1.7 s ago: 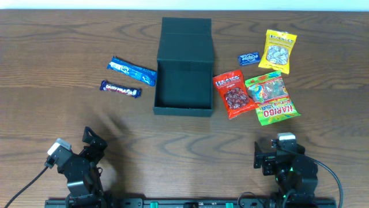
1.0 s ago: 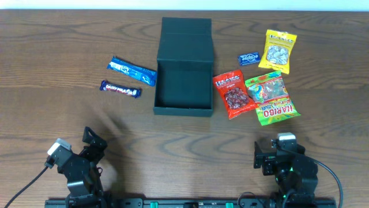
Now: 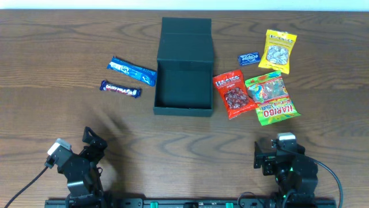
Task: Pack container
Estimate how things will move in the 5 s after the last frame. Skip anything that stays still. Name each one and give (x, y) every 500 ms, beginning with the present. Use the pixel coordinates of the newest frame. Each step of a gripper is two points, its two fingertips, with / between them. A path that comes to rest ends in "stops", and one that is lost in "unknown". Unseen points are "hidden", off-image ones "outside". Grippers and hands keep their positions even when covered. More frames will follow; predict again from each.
green Haribo bag: (272, 98) (272, 98) (272, 98) (272, 98) (273, 96) (273, 86) (244, 67) (199, 62) (189, 76) (180, 90) (180, 90)
right gripper: (256, 143)/(255, 168) (256, 121)/(255, 145) (255, 100)/(255, 123) (257, 86)/(257, 107) (262, 86)/(261, 104) (267, 81)/(268, 96) (245, 66)/(245, 80) (199, 64)/(199, 76) (184, 73)/(185, 85) (170, 83)/(171, 93) (185, 77)/(188, 95)

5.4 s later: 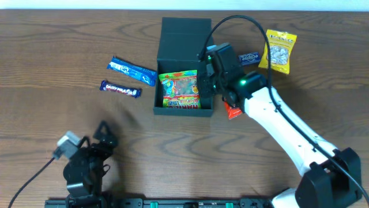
long blue cookie pack: (132, 71) (132, 71) (132, 71) (132, 71) (132, 71) (132, 71) (132, 72) (144, 75) (174, 80) (198, 84) (201, 87)
left gripper: (103, 121)/(117, 140) (118, 96)/(121, 122) (130, 52)/(140, 69) (135, 44)/(136, 64) (137, 45)/(127, 71) (140, 49)/(123, 77) (138, 56)/(125, 79) (148, 64)/(137, 77) (180, 68)/(166, 74) (208, 73)/(189, 73) (199, 66)/(176, 70)
right gripper: (199, 75)/(202, 97) (204, 64)/(205, 81) (224, 56)/(227, 76) (228, 56)/(231, 77) (227, 59)/(230, 80) (227, 61)/(229, 81) (227, 61)/(230, 81) (237, 60)/(238, 81) (259, 60)/(257, 81) (277, 59)/(272, 81) (278, 59)/(273, 81)

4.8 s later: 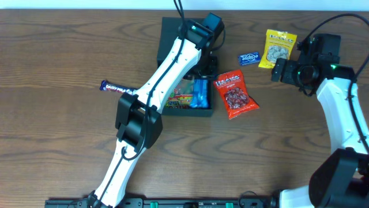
red Hacks candy bag: (235, 94) (235, 94) (235, 94) (235, 94) (237, 91) (230, 57) (195, 67) (178, 79) stops
left gripper: (214, 76)/(189, 76) (177, 52)/(155, 61) (138, 48)/(110, 64) (139, 50)/(108, 70) (138, 51)/(105, 71) (111, 40)/(75, 61) (104, 38)/(66, 58) stops
right gripper: (278, 59)/(273, 81) (278, 59)/(273, 81) (272, 62)/(268, 83) (240, 76)/(243, 95) (233, 81)/(238, 96) (232, 57)/(237, 70) (201, 64)/(205, 76) (186, 69)/(186, 85) (228, 41)/(227, 60) (260, 29)/(258, 47) (266, 38)/(262, 55)

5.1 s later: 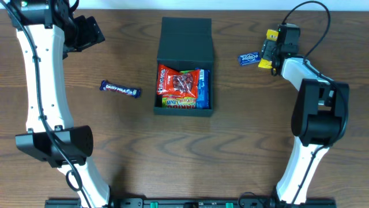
yellow Hacks candy bag: (278, 51) (279, 50) (240, 36) (196, 78) (179, 95) stops
right gripper: (266, 40)/(263, 57) (269, 44)/(266, 57) (244, 37)/(249, 50) (200, 72)/(200, 84) (181, 89)/(180, 100) (179, 91)/(178, 102) (178, 91)/(177, 101) (179, 90)/(178, 100) (185, 79)/(185, 92) (186, 87)/(185, 99) (182, 87)/(180, 98)

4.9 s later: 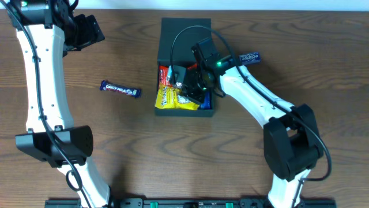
small blue Eclipse gum pack: (249, 58) (249, 58) (249, 58) (249, 58) (249, 58) (249, 58) (249, 58) (253, 63) (260, 67) (234, 62) (210, 73)
right gripper: (184, 86)/(182, 97) (174, 93)/(172, 104) (208, 69)/(205, 84) (254, 38)/(250, 57) (244, 42)/(257, 59) (242, 40)/(255, 64) (243, 44)/(253, 67) (248, 52)/(257, 70) (254, 61)/(266, 71) (227, 62)/(241, 64) (203, 72)/(217, 73)

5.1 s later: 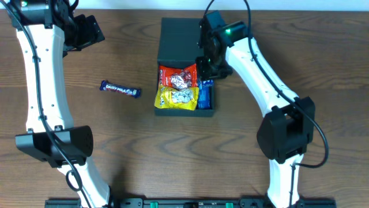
Dairy Milk chocolate bar: (121, 89) (121, 89) (121, 89) (121, 89) (121, 89) (122, 82) (135, 73) (181, 71) (185, 77) (179, 79) (179, 84)
left gripper: (104, 38)/(65, 55) (104, 39)/(66, 57) (118, 59)/(92, 86) (121, 66)/(106, 96) (119, 77)/(110, 95) (121, 74)/(113, 87) (136, 64)/(126, 75) (183, 64)/(174, 74) (183, 71)/(179, 84) (178, 63)/(172, 77) (178, 42)/(165, 61)
right gripper: (199, 75)/(213, 76) (194, 75)/(224, 76) (216, 50)/(223, 65) (224, 38)/(222, 60) (224, 38)/(222, 60) (243, 37)/(240, 58) (270, 36)/(264, 57) (270, 38)/(264, 59) (270, 39)/(263, 60) (271, 39)/(265, 60) (274, 40)/(270, 57)

